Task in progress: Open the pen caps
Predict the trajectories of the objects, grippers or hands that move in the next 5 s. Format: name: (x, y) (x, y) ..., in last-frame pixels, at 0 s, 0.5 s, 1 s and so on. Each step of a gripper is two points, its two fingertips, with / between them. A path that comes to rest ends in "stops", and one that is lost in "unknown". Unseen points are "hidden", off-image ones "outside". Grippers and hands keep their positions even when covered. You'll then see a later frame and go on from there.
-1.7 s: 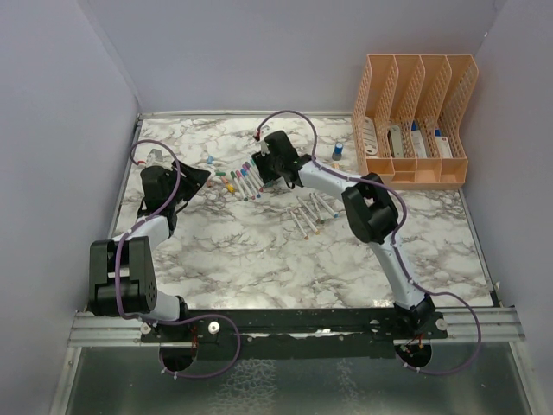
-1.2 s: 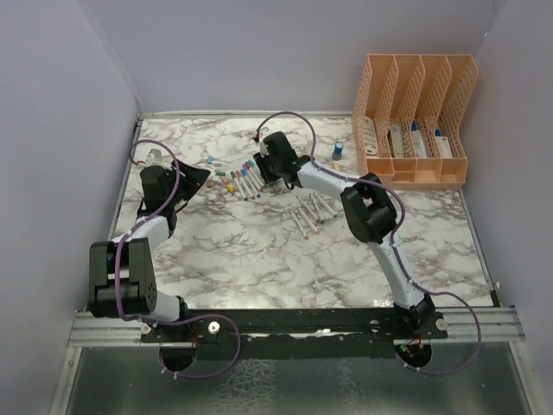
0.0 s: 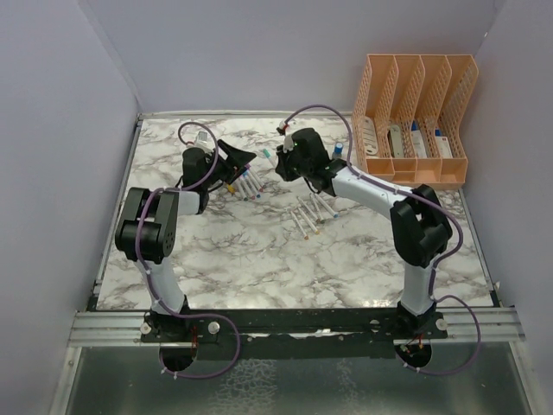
white pen with teal end: (275, 166) (274, 169) (272, 172) (273, 173) (271, 177) (274, 180) (277, 180) (282, 180) (293, 197) (293, 212) (290, 221)
robot's left gripper: (247, 167)/(255, 155) (258, 164)/(264, 153) (262, 159)/(264, 155) (264, 156)/(264, 155) (267, 162)/(267, 161) (271, 161)/(271, 160) (275, 161)/(276, 160) (275, 160)/(276, 159) (253, 143)/(254, 142) (236, 169)/(237, 168) (229, 187)/(230, 186)
robot's right gripper: (277, 170)/(278, 170) (271, 176)/(272, 176) (270, 179)/(272, 178) (270, 179)/(271, 178) (263, 180)/(275, 173) (263, 179)/(274, 173) (267, 176)/(270, 174) (270, 176)/(272, 174) (285, 195)/(287, 194) (283, 206)/(285, 205) (281, 213)/(283, 212)

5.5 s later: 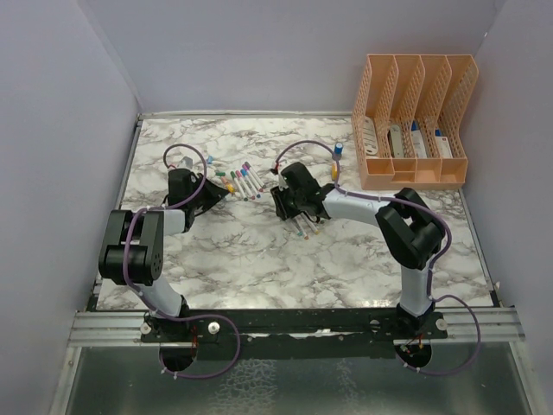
white pen with grey end: (256, 175) (256, 175) hidden hidden (256, 175) (256, 175) (257, 174) (262, 175) (268, 178) stops
grey pen cap: (248, 164) (248, 164) hidden hidden (248, 164) (248, 164) (249, 163) (253, 164) stops
robot's left gripper: (225, 192)/(227, 192) (220, 197)/(223, 195) (213, 198)/(219, 192) (201, 189)/(216, 176) (199, 189)/(214, 176) (200, 188)/(214, 175) (201, 187)/(215, 173) (209, 187)/(222, 174) (234, 177)/(245, 164) (248, 171)/(258, 159) (253, 168)/(259, 158)
robot's right gripper: (277, 213)/(284, 209) (259, 186)/(272, 179) (255, 178)/(266, 171) (259, 178)/(271, 171) (260, 177)/(271, 170) (260, 179)/(270, 173) (261, 179)/(267, 176) (263, 177)/(264, 177) (272, 178)/(274, 177) (270, 180)/(271, 179) (265, 182)/(267, 182)

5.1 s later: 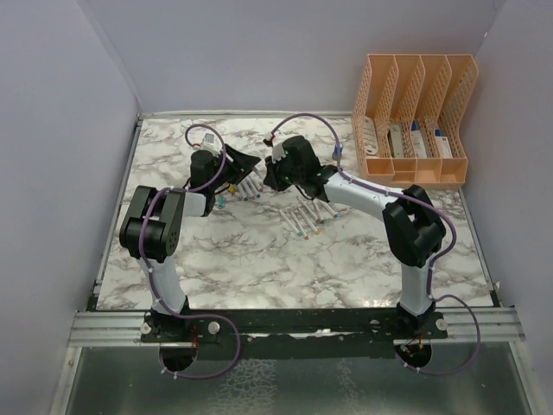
white pen with grey end: (266, 176) (266, 176) (267, 177) (271, 177) (276, 177) (281, 179) (290, 195) (293, 197) (295, 200) (297, 204) (325, 197)
robot's left gripper: (254, 166)/(259, 159) (257, 162)/(258, 159) (259, 162)/(260, 161) (268, 165)/(269, 164) (270, 164)/(271, 163) (269, 147)/(271, 146) (249, 159)/(250, 157) (243, 177)/(245, 176) (239, 181)/(240, 180) (234, 184)/(236, 183) (234, 184)/(235, 183)
robot's right gripper: (265, 182)/(266, 181) (264, 182)/(265, 182) (260, 187)/(271, 179) (258, 181)/(268, 175) (264, 178)/(265, 177) (274, 181)/(276, 180) (283, 196)/(284, 195) (287, 196)/(289, 195) (291, 202)/(293, 200) (295, 204)/(297, 203) (321, 194)/(323, 193)

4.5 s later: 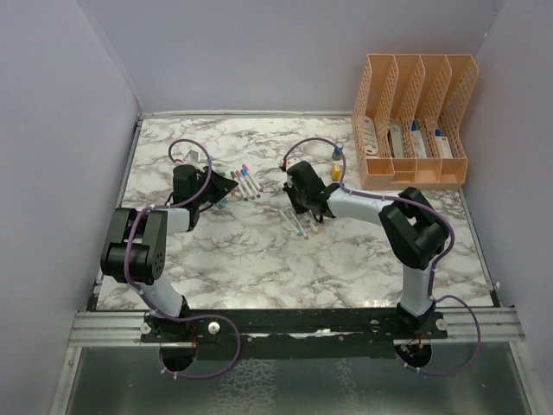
white pen with grey end: (297, 204) (325, 197) (336, 203) (339, 209) stops
robot's left gripper: (234, 184)/(236, 183) (234, 184)/(235, 183) (232, 184)/(234, 182) (230, 183)/(231, 182) (229, 185)/(230, 183) (224, 189)/(226, 186) (217, 194)/(222, 189) (205, 187)/(221, 174) stops
robot's right gripper: (296, 204)/(297, 203) (321, 194)/(323, 193) (335, 197)/(337, 197) (335, 201)/(341, 199) (332, 199)/(343, 197) (315, 190)/(331, 185) (277, 176)/(294, 168) (250, 177)/(266, 167) (253, 180)/(267, 171) (254, 181)/(266, 174) (258, 181)/(262, 178)

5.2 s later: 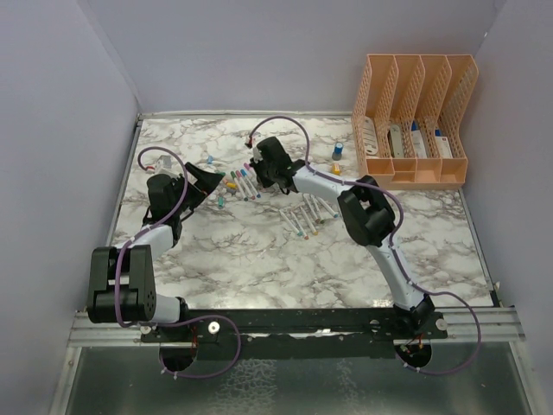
white pen with pink end: (255, 177) (267, 182) (266, 182) (264, 181) (264, 181) (264, 181) (269, 184) (272, 184) (288, 203) (298, 215) (294, 218)
pink pen cap: (247, 166) (258, 170) (256, 170) (255, 169) (255, 168) hidden hidden hidden hidden hidden hidden
robot's left gripper: (207, 189)/(221, 175) (216, 182)/(229, 167) (246, 173)/(254, 160) (254, 166)/(257, 160) (256, 164)/(257, 161) (259, 164)/(259, 162) (266, 164)/(267, 163) (267, 165)/(268, 164) (265, 140)/(266, 139) (239, 165)/(240, 164) (220, 177)/(221, 176)
robot's right gripper: (259, 180)/(260, 180) (270, 185)/(271, 184) (270, 181)/(271, 181) (266, 184)/(267, 184) (264, 183)/(265, 182) (259, 186)/(270, 178) (257, 183)/(268, 176) (263, 180)/(265, 179) (283, 198)/(284, 197) (292, 206)/(294, 205) (290, 209)/(292, 208)

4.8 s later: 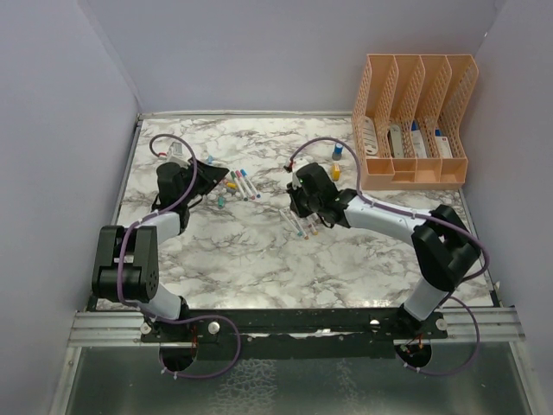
white pen with pink end: (299, 214) (285, 225) (283, 229) stops
white pen with blue cap: (251, 183) (251, 183) (251, 183) (251, 183) (251, 183) (251, 183) (251, 183) (251, 183) (251, 183) (261, 183) (270, 182)
robot's left gripper: (225, 171)/(227, 169) (213, 183)/(215, 181) (210, 193)/(211, 191) (207, 199)/(212, 193) (195, 197)/(209, 181) (190, 189)/(206, 174) (190, 190)/(206, 175) (191, 190)/(206, 175) (191, 191)/(206, 176) (195, 191)/(209, 176) (225, 185)/(238, 171)
robot's right gripper: (293, 206)/(295, 205) (280, 219)/(281, 218) (274, 225)/(277, 223) (262, 214)/(270, 208) (242, 195)/(259, 183) (246, 185)/(268, 170) (252, 184)/(273, 171) (251, 184)/(270, 173) (252, 186)/(267, 177) (258, 182)/(259, 182) (275, 189)/(276, 188)

